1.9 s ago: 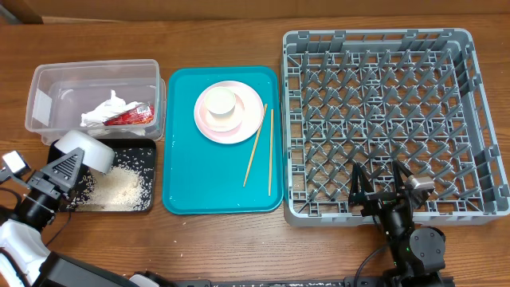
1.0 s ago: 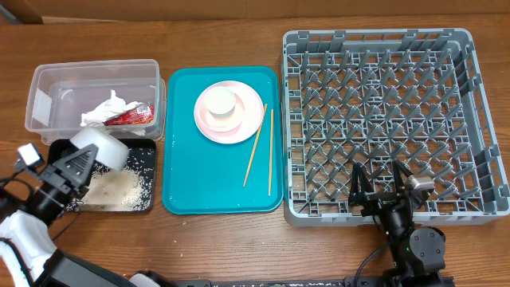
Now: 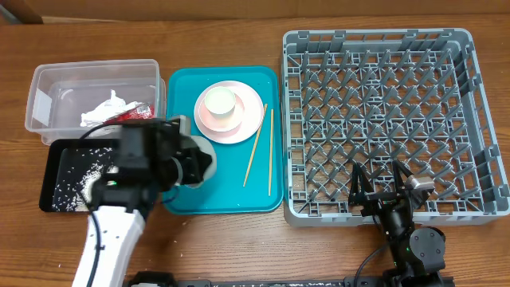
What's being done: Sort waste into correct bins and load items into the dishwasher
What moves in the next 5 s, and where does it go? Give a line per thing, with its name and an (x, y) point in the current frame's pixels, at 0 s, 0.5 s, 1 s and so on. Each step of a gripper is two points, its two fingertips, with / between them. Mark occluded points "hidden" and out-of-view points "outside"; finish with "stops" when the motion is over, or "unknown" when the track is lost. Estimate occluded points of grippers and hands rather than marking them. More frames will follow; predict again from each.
grey bowl: (195, 161) (203, 174) (206, 174) stops
robot's left gripper: (208, 158)/(208, 158) (225, 176)/(225, 176) (226, 173)/(226, 173) (221, 172)/(233, 171) (218, 157)/(237, 154) (176, 115)/(210, 100) stops
robot's right gripper: (357, 165)/(394, 161) (357, 165)/(394, 161) (357, 165)/(394, 161) (357, 165)/(394, 161) (357, 165)/(394, 161) (357, 166)/(394, 161) (357, 165)/(394, 161) (361, 162)/(399, 156) (353, 166)/(388, 156) (353, 166)/(389, 153) (351, 132)/(393, 128)

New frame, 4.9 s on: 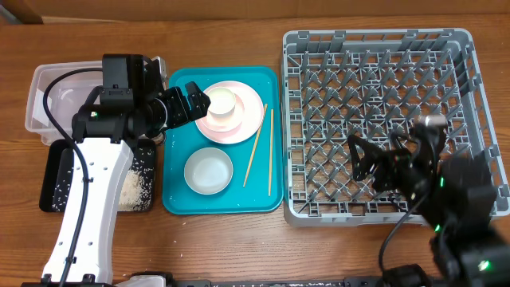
robot's left gripper: (174, 116)/(208, 100) (174, 116)/(208, 100) (142, 99)/(174, 77) (81, 119)/(104, 85) stops
robot's right gripper: (350, 138)/(391, 132) (321, 109)/(356, 103) (265, 124)/(290, 116) (227, 86)/(248, 75) (209, 103)/(221, 93) (201, 116)/(208, 109) (207, 118)/(214, 112) (198, 107)/(203, 103) (216, 102)/(221, 98) (216, 109)/(221, 104) (219, 113)/(224, 109)

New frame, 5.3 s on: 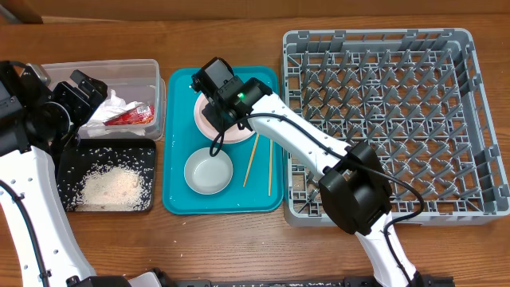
white cup: hidden hidden hidden hidden hidden (242, 47) (303, 27) (295, 50) (293, 61) (289, 64) (285, 65)
robot's right gripper: (219, 113)/(224, 109) (219, 113)/(223, 109) (221, 114)/(224, 111) (223, 113)/(223, 113) (223, 111)/(223, 111) (247, 45)/(247, 45) (320, 27)/(320, 27) (307, 50)/(307, 50) (306, 58)/(306, 58) (295, 61)/(295, 61) (295, 61)/(295, 61)

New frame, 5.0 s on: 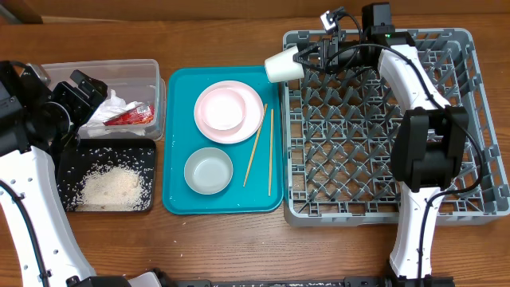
white cup: (284, 65) (286, 67) (293, 66) (297, 63) (291, 60) (288, 61) (297, 62) (302, 71) (302, 79) stops
robot's right gripper: (295, 61)/(295, 61) (299, 65)/(299, 65) (310, 70)/(310, 70) (311, 66)/(311, 66) (296, 65)/(296, 65) (297, 68)/(297, 68) (310, 79)/(310, 79) (312, 90)/(312, 90) (343, 74)/(344, 74) (263, 102)/(267, 100) (200, 173)/(204, 170)

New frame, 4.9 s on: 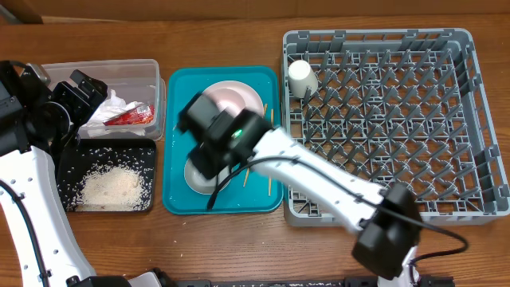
grey bowl: (208, 171) hidden (208, 171) (208, 171) (208, 171) (208, 171) (208, 171) hidden (277, 132) (295, 144) (309, 161)
robot's right gripper: (204, 163)/(208, 160) (199, 199)/(205, 194) (202, 199)/(210, 192) (194, 207)/(219, 184) (197, 204)/(213, 190) (194, 199)/(207, 187) (203, 195)/(208, 189) (191, 192)/(191, 192) (257, 133)/(258, 133) (295, 129)/(295, 129) (318, 154)/(318, 154)

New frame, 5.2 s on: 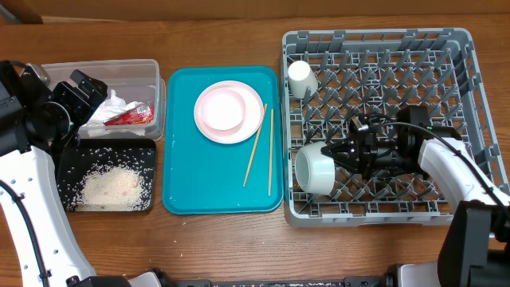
robot's right gripper: (323, 153)/(323, 153) (337, 156)/(338, 159) (352, 144)/(353, 146) (310, 157)/(311, 157) (310, 164)/(310, 164) (326, 163)/(326, 163) (314, 155)/(314, 155) (331, 165)/(334, 165) (327, 155)/(330, 155) (325, 163)/(326, 164) (317, 144)/(319, 145)

